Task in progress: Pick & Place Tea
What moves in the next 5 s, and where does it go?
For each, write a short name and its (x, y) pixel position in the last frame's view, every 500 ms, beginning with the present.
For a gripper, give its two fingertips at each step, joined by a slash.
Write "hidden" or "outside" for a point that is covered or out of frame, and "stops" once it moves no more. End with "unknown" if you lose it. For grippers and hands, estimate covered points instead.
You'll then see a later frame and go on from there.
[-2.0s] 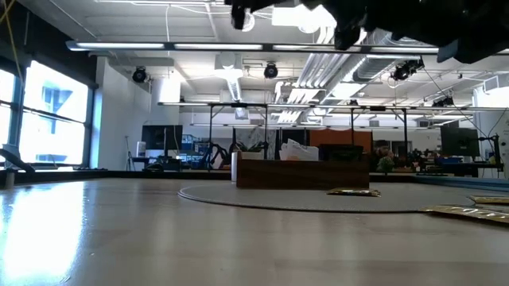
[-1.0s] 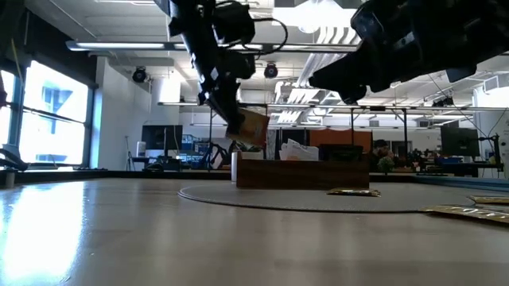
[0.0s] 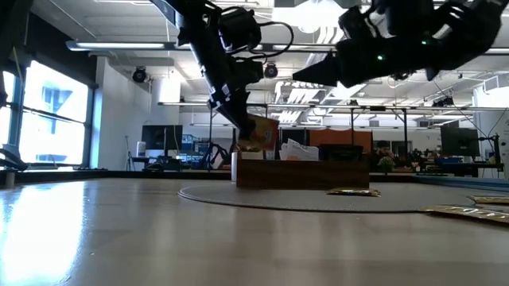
orange tea packet: (258, 133) (255, 137) (254, 158) (254, 158) (254, 158) (254, 158) hidden hidden hidden hidden hidden
orange tea packet: (354, 192) (354, 192) (354, 192) (354, 192) (354, 192) (354, 192) (347, 191) (333, 190) (340, 190) stops
wooden tea box: (303, 174) (303, 174) (303, 174) (303, 174) (303, 174) (303, 174) (300, 174) (292, 173) (294, 173) (270, 174) (292, 175)
round grey placemat: (328, 197) (328, 197) (328, 197) (328, 197) (328, 197) (328, 197) (319, 196) (305, 195) (309, 194) (299, 197) (308, 198)
robot's left gripper: (248, 131)/(248, 131) (247, 131)/(248, 131) (242, 133)/(244, 133) (244, 99)/(246, 98) (245, 72)/(248, 70) (274, 108)/(278, 107) (286, 178)/(291, 178) (297, 183)/(302, 183) (295, 195)/(300, 195) (287, 205)/(291, 206) (292, 203)/(296, 203)
robot's right gripper: (294, 78)/(295, 78) (262, 108)/(264, 106) (256, 118)/(257, 116) (341, 70)/(337, 72) (396, 112)/(380, 113) (386, 185)/(372, 174) (378, 200)/(364, 186) (360, 193)/(348, 180) (365, 190)/(355, 178) (370, 195)/(359, 183) (375, 190)/(360, 178)

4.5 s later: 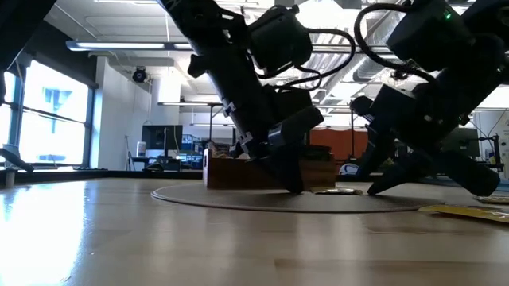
orange tea packet: (336, 191) (339, 193) (341, 194) (344, 195) (340, 195) (332, 194) (334, 194) (339, 192) (343, 184) (343, 159) (326, 94)
orange tea packet: (473, 213) (478, 214) (483, 214) (488, 215) (488, 215) (488, 215) (488, 215) (495, 216) (505, 216) stops
wooden tea box: (270, 174) (292, 175) (314, 175) (336, 176) (335, 176) (332, 176) (338, 176) (341, 176) (337, 176) stops
round grey placemat: (299, 197) (308, 198) (316, 199) (324, 199) (320, 199) (311, 199) (316, 199) (325, 200) stops
robot's left gripper: (287, 205)/(291, 206) (292, 203)/(296, 203) (291, 199)/(296, 199) (300, 194)/(304, 194) (295, 173)/(300, 173) (304, 179)/(309, 178) (294, 193)/(299, 193) (307, 195)/(313, 195) (313, 196)/(319, 194) (310, 193)/(316, 191) (274, 72)/(278, 69)
robot's right gripper: (370, 195)/(359, 183) (375, 190)/(360, 178) (373, 189)/(359, 177) (364, 188)/(350, 177) (377, 190)/(361, 179) (368, 203)/(353, 190) (366, 201)/(351, 189) (359, 197)/(346, 184) (355, 189)/(342, 177) (354, 175)/(353, 174) (320, 73)/(320, 73)

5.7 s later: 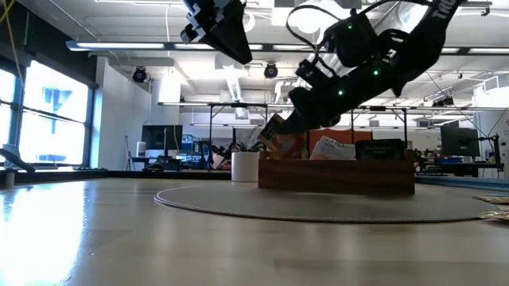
orange tea packet: (282, 138) (290, 157) (291, 161) (290, 166) (289, 169) stops
orange tea packet: (499, 200) (499, 200) (499, 200) (499, 200) (499, 200) (499, 200) (499, 200) (494, 201) (485, 203) (476, 204) (476, 204)
robot's left gripper: (247, 62)/(250, 60) (243, 65)/(247, 63) (241, 66)/(245, 65) (245, 64)/(248, 62) (244, 64)/(248, 63) (242, 66)/(245, 64) (246, 64)/(250, 62) (274, 46)/(278, 42) (305, 77)/(309, 73) (317, 73)/(321, 68) (378, 103)/(381, 100)
robot's right gripper: (278, 129)/(279, 129) (276, 119)/(281, 119) (296, 91)/(298, 92) (292, 145)/(292, 145) (288, 157)/(288, 157) (288, 111)/(288, 111) (436, 78)/(428, 80) outside outside (503, 153)/(473, 158) (507, 198)/(495, 195)

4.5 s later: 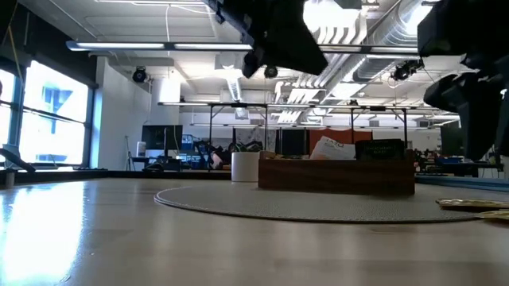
orange tea packet: (476, 204) (476, 204) (475, 205) (468, 206) (459, 207) (456, 202) (458, 192) (467, 189) (446, 159) (374, 108) (288, 129)
orange tea packet: (506, 216) (506, 216) (505, 216) (503, 215) (500, 214) (494, 213) (487, 212) stops
robot's left gripper: (317, 73)/(321, 68) (378, 103)/(381, 100) (449, 128)/(457, 128) (442, 129)/(449, 128) (431, 150)/(438, 147) (404, 186)/(411, 186) (419, 209)/(427, 209) (428, 203)/(435, 200) (418, 194)/(425, 190) (346, 28)/(350, 21) outside
robot's right gripper: (503, 153)/(473, 158) (507, 198)/(495, 195) outside/(499, 207) (505, 196)/(493, 200) outside/(499, 177) outside outside/(472, 188) outside/(479, 179) (490, 174)/(485, 172) (375, 79)/(374, 79) (292, 125)/(292, 125)

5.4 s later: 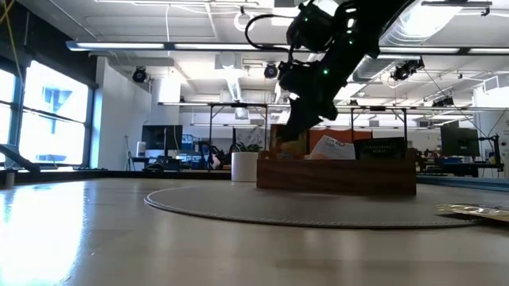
orange tea packet: (288, 144) (287, 159) (287, 168) stops
orange tea packet: (483, 212) (483, 212) (483, 212) (483, 212) (483, 212) (474, 208) (463, 204) (458, 189) (458, 170) (445, 158) (352, 91)
round grey placemat: (321, 206) (321, 206) (321, 206) (321, 206) (321, 206) (327, 207) (334, 208) (335, 207) (335, 207) stops
robot's left gripper: outside outside outside (273, 30)/(277, 27) (407, 110)/(414, 105) (391, 179)/(399, 177) (419, 205)/(429, 201) (416, 207)/(426, 204) (416, 208)/(426, 205) (407, 185)/(417, 180) outside
robot's right gripper: (286, 138)/(287, 138) (284, 142)/(287, 143) (301, 102)/(304, 106) (496, 104)/(456, 116) outside outside outside/(476, 204) (482, 195)/(449, 174) (476, 149)/(463, 144) (482, 152)/(481, 152) (373, 75)/(373, 75)

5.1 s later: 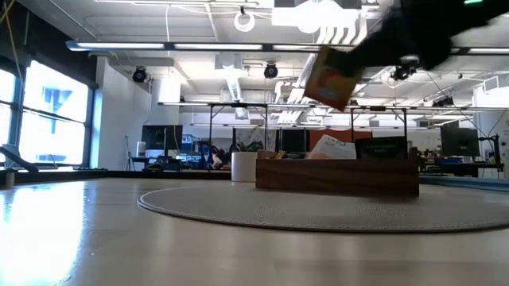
orange tea packet: (333, 78) (289, 141) (286, 154) (289, 162) stops
robot's left gripper: outside outside outside (273, 4)/(277, 0) outside (105, 30)/(106, 27) (121, 58)/(119, 53) (114, 71)/(110, 67) (113, 78)/(109, 75) stops
robot's right gripper: (347, 65)/(347, 65) (292, 127)/(292, 127) (288, 135)/(290, 135) (304, 94)/(307, 97) (385, 10)/(382, 15) (422, 31)/(418, 36) (410, 15)/(406, 21) (395, 54)/(392, 59) (398, 60)/(394, 64) (400, 87)/(396, 90) (400, 89)/(396, 91)

